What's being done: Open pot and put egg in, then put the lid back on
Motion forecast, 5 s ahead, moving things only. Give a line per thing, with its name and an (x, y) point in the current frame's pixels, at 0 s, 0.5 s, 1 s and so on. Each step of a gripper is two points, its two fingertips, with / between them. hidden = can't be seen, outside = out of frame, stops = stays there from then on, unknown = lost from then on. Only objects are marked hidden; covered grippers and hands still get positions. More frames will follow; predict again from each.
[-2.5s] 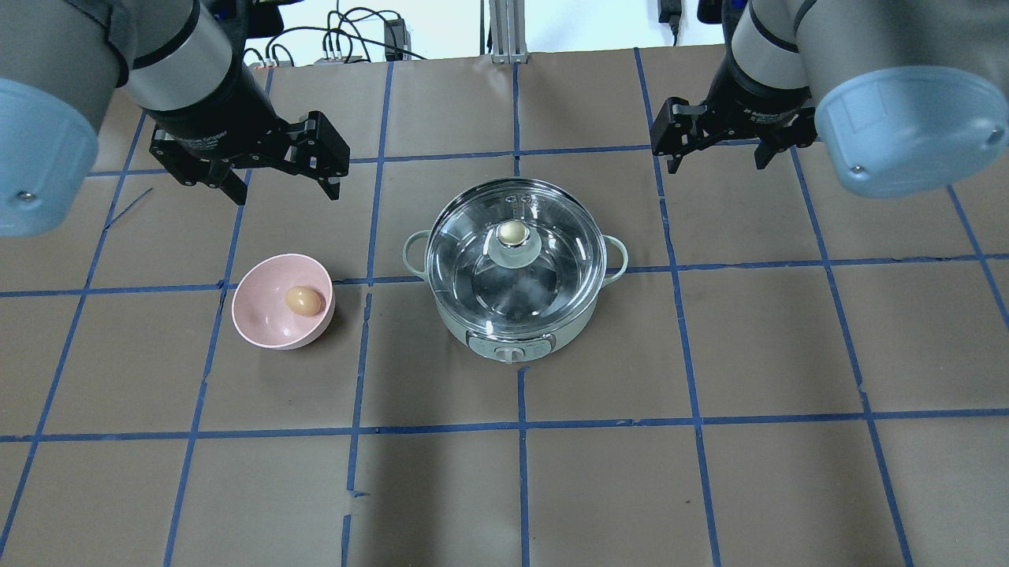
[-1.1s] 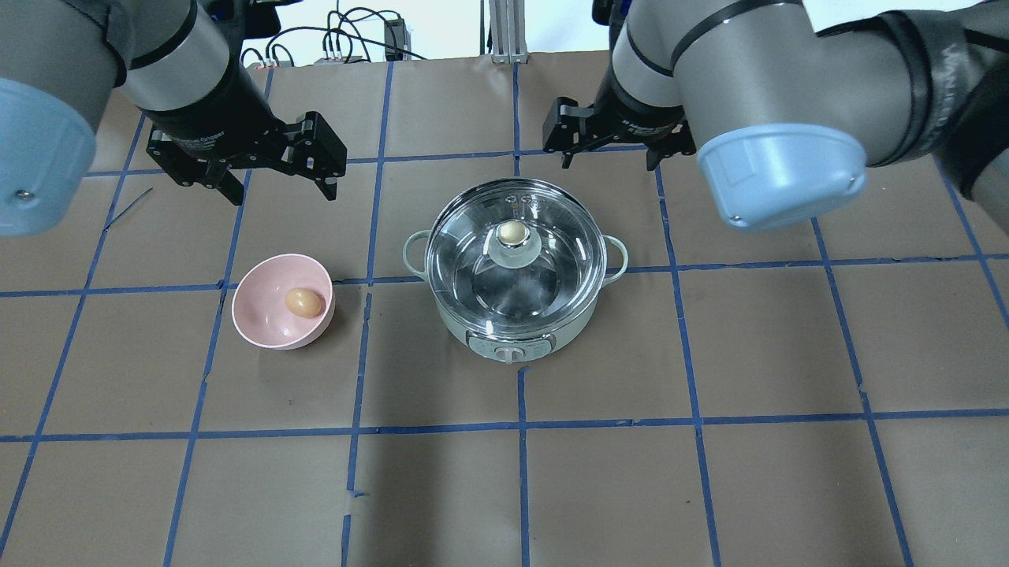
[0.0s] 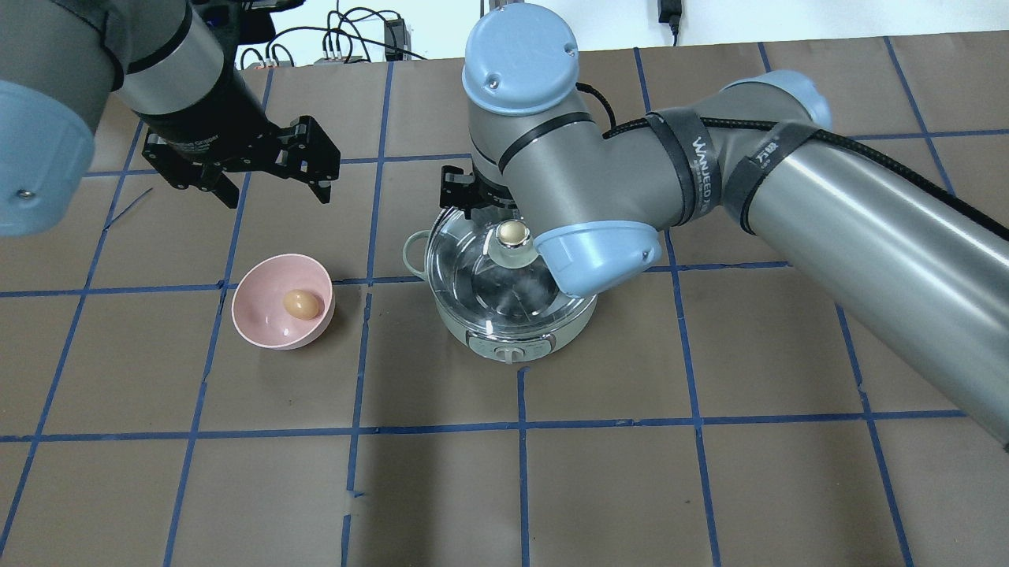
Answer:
glass pot lid: (515, 252) (515, 252) (515, 252) (523, 241) (567, 215) (666, 184) (719, 181) (716, 189) (713, 198) stops
robot's left gripper: (237, 198)/(321, 194) (201, 219)/(278, 209) (226, 263)/(292, 257) (238, 286)/(298, 280) (244, 293)/(302, 289) (245, 302)/(302, 302) (247, 306)/(303, 309) (245, 308)/(300, 312) (246, 313)/(302, 316) stops
robot's right gripper: (472, 212)/(541, 217) (475, 230)/(542, 234) (480, 238)/(538, 241) (493, 228)/(528, 229) (540, 191)/(577, 192) (666, 151)/(707, 153) (708, 154)/(752, 156) (709, 163)/(753, 164) (702, 171)/(745, 173) (696, 176)/(738, 178) (696, 176)/(738, 178)

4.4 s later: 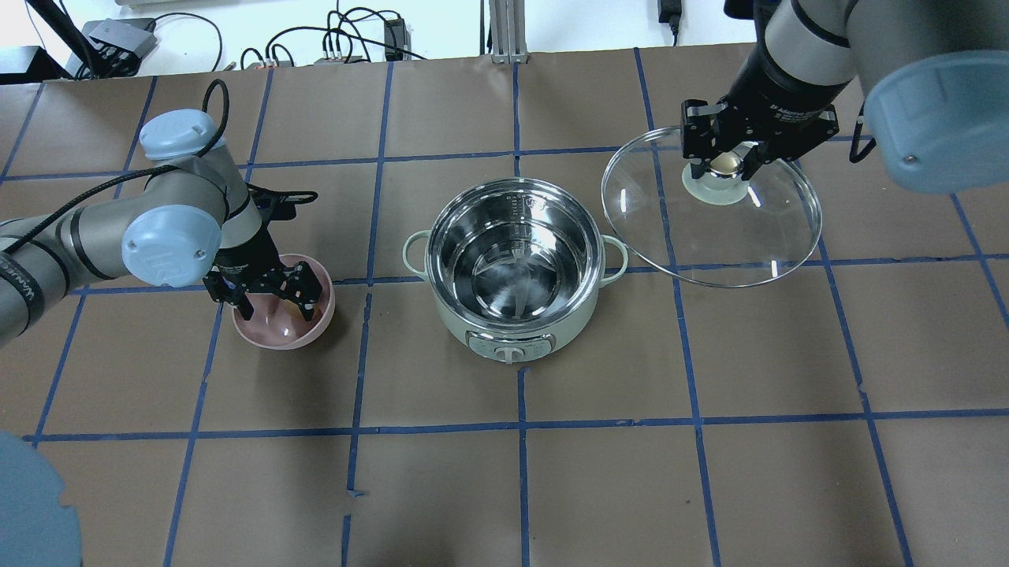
robot's left gripper: (248, 318)/(304, 319) (249, 320)/(304, 321) (249, 323)/(305, 324) (249, 325)/(305, 325) (246, 311)/(302, 312) (256, 290)/(311, 290) (260, 294)/(314, 294) (261, 298)/(315, 298) stops

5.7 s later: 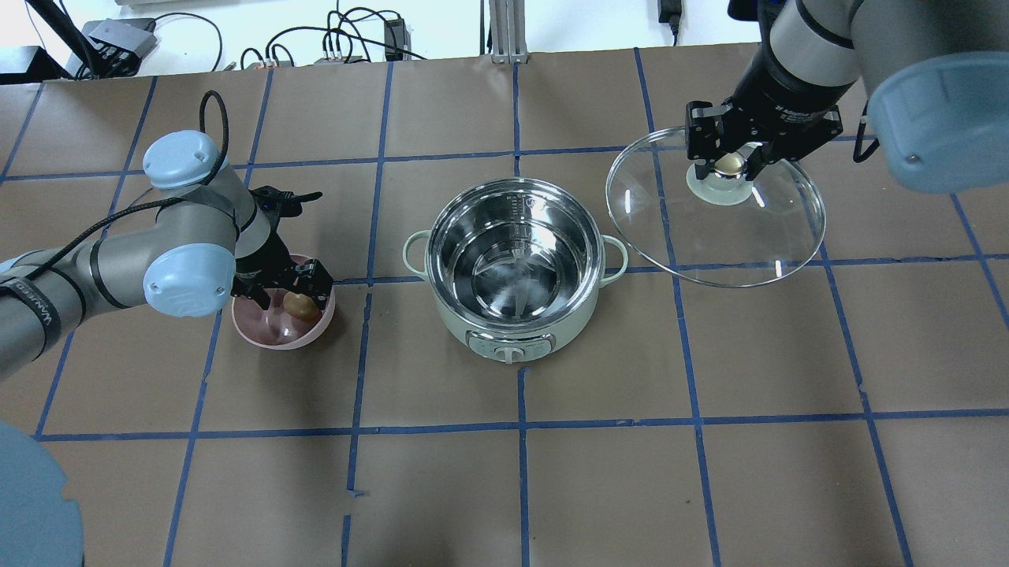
robot's left gripper: (266, 308)/(318, 308) (271, 312)/(317, 312) (284, 312)/(307, 312) (287, 312)/(305, 312) (286, 312)/(305, 311) (283, 307)/(305, 307) (279, 304)/(308, 304) stops

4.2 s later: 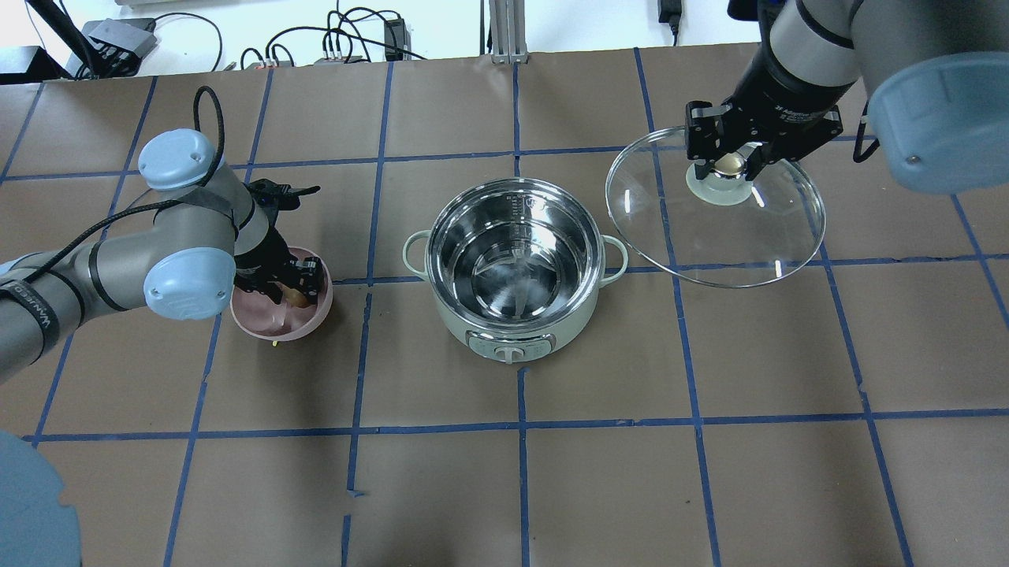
brown egg: (292, 293) (293, 293) (294, 293) (295, 292) (295, 292) (297, 293) (298, 294) (298, 293) (298, 291) (285, 285) (276, 275)
robot's left gripper: (277, 301)/(310, 301) (276, 297)/(310, 297) (277, 297)/(310, 297) (272, 295)/(313, 295) (272, 295)/(314, 295) (278, 298)/(315, 298) (283, 298)/(312, 298) (284, 298)/(311, 298) (283, 295)/(310, 295) (273, 293)/(301, 293) (256, 282)/(287, 282)

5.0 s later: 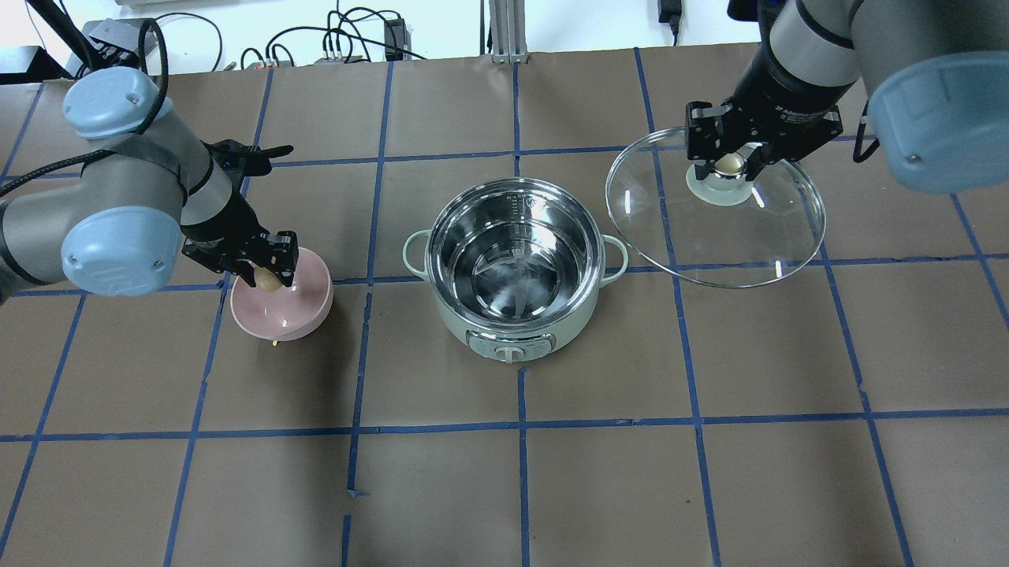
glass pot lid: (716, 205) (721, 204) (728, 203) (754, 198) (760, 197) (730, 197) (623, 207) (533, 231) (507, 245) (511, 250) (514, 255)
brown egg: (266, 277) (370, 259) (473, 241) (500, 260) (498, 266) (481, 259) (470, 252) stops
robot's left gripper: (255, 283)/(286, 283) (325, 261)/(357, 259) (456, 252)/(489, 249) (486, 269)/(517, 267) (418, 231)/(487, 227) (285, 215)/(368, 210) (268, 207)/(352, 203) stops
robot's right gripper: (700, 177)/(742, 179) (701, 177)/(743, 179) (714, 174)/(756, 176) (746, 170)/(788, 172) (748, 170)/(790, 171) (726, 166)/(768, 168) (607, 175)/(648, 181) (496, 201)/(536, 207) (496, 227)/(533, 231) stops

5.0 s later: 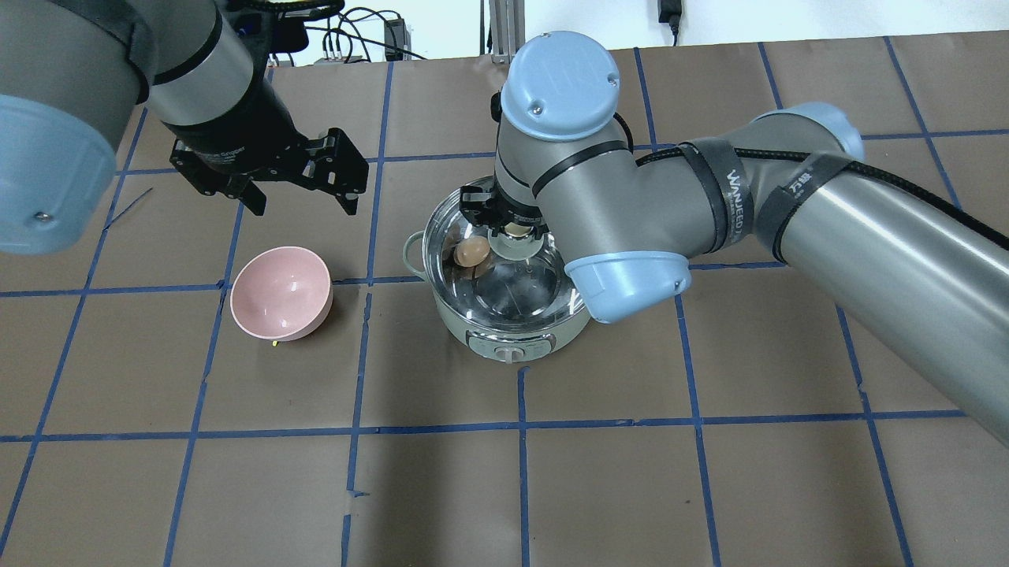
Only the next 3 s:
robot's right gripper: (497, 231)/(533, 235) (484, 220)/(542, 226) (544, 162)/(616, 166) (628, 137)/(708, 144) (654, 166)/(736, 167) (660, 180)/(742, 175) (659, 180)/(741, 168)

